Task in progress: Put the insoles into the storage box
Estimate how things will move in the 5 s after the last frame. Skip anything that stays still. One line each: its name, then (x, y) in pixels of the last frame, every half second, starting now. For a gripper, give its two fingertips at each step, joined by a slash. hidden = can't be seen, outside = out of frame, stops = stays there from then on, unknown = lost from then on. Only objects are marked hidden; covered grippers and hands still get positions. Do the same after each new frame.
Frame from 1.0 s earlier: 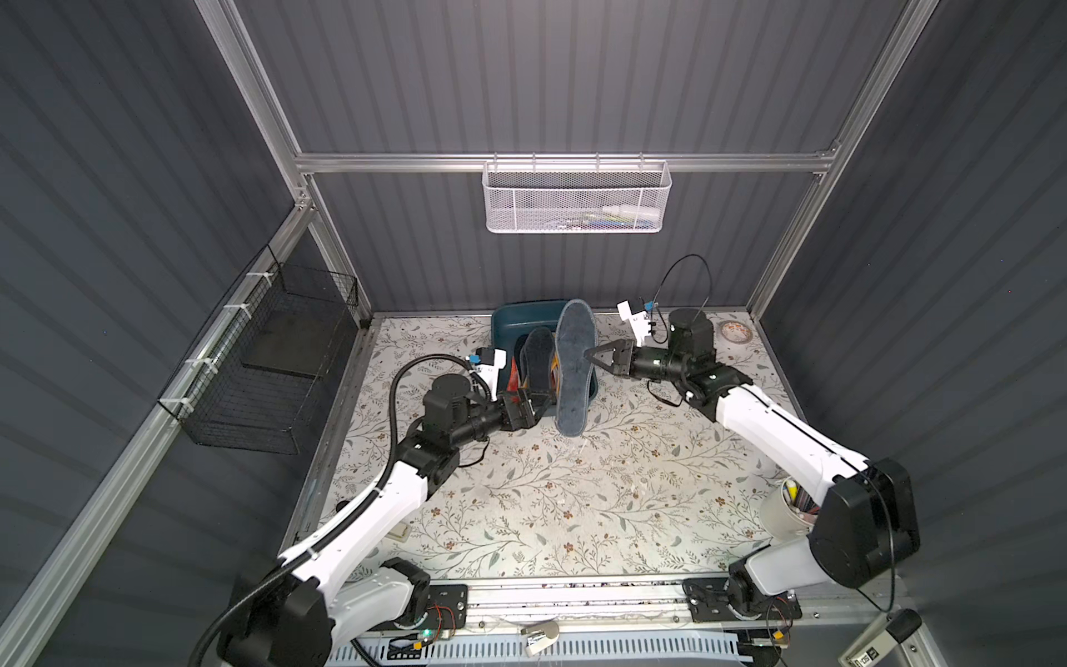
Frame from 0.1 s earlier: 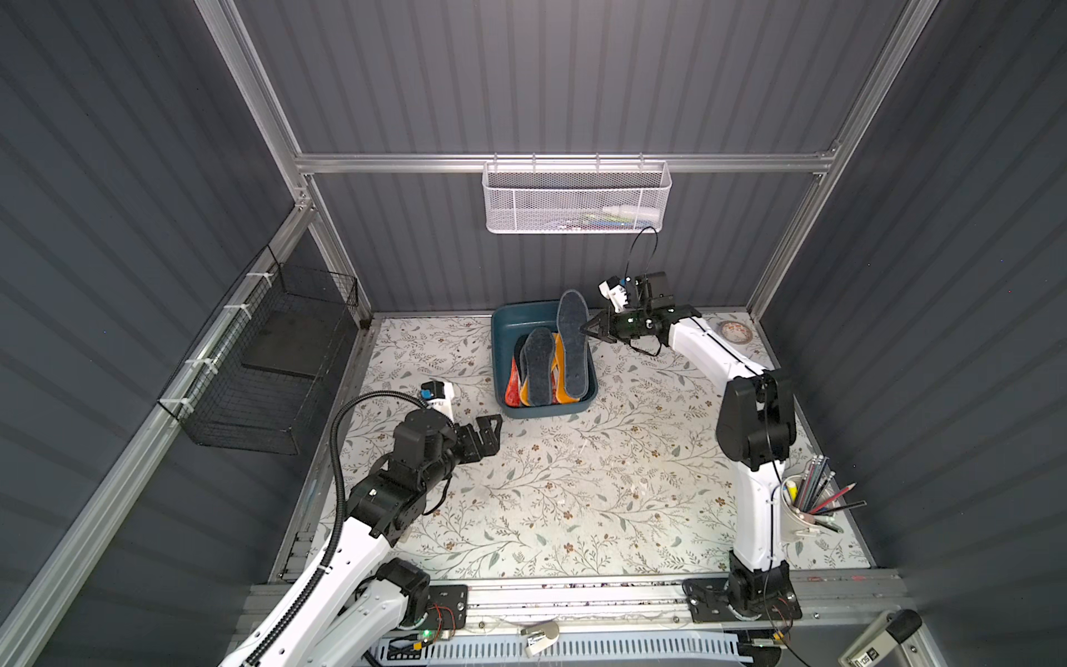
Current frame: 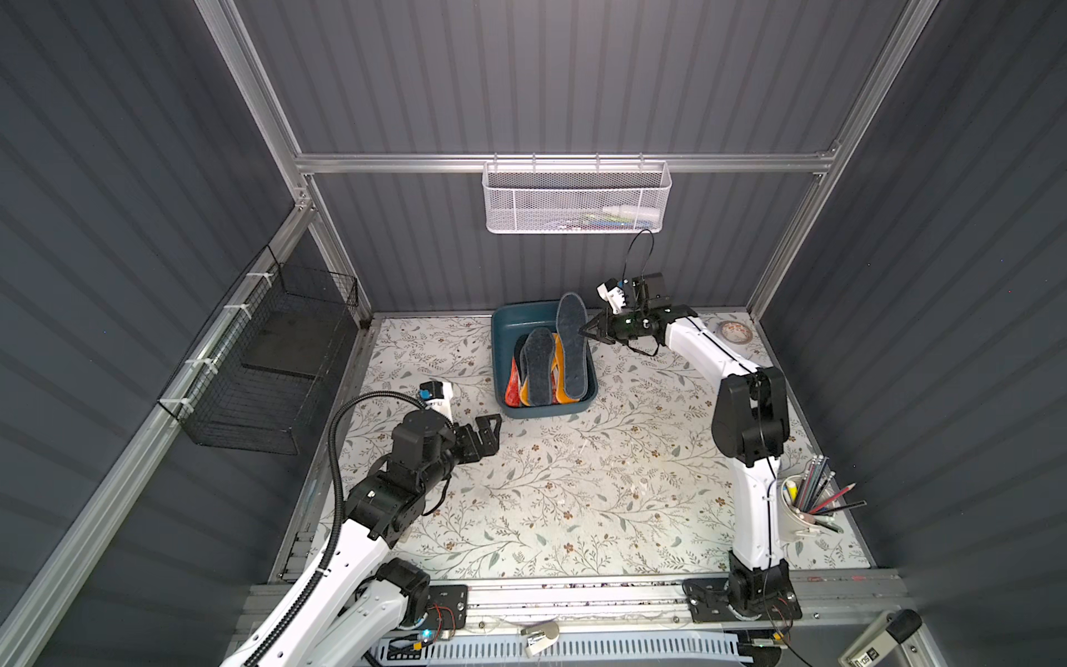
robot's left gripper: (460, 425)/(500, 418) (460, 426)/(500, 419) (459, 426)/(500, 418) (460, 421)/(500, 414) (461, 416)/(502, 409) (456, 416)/(497, 408) (457, 417)/(498, 409) (451, 413)/(494, 406) (411, 417)/(458, 411) (391, 422)/(434, 412) (400, 423)/(440, 415)
robot's right gripper: (581, 330)/(581, 330) (573, 339)/(574, 339) (571, 340)/(585, 342) (600, 328)/(629, 325) (598, 358)/(631, 355) (557, 354)/(589, 351) (540, 353)/(571, 349) (544, 333)/(576, 328) (629, 370)/(670, 364) (685, 390)/(728, 392) (698, 403)/(741, 408)

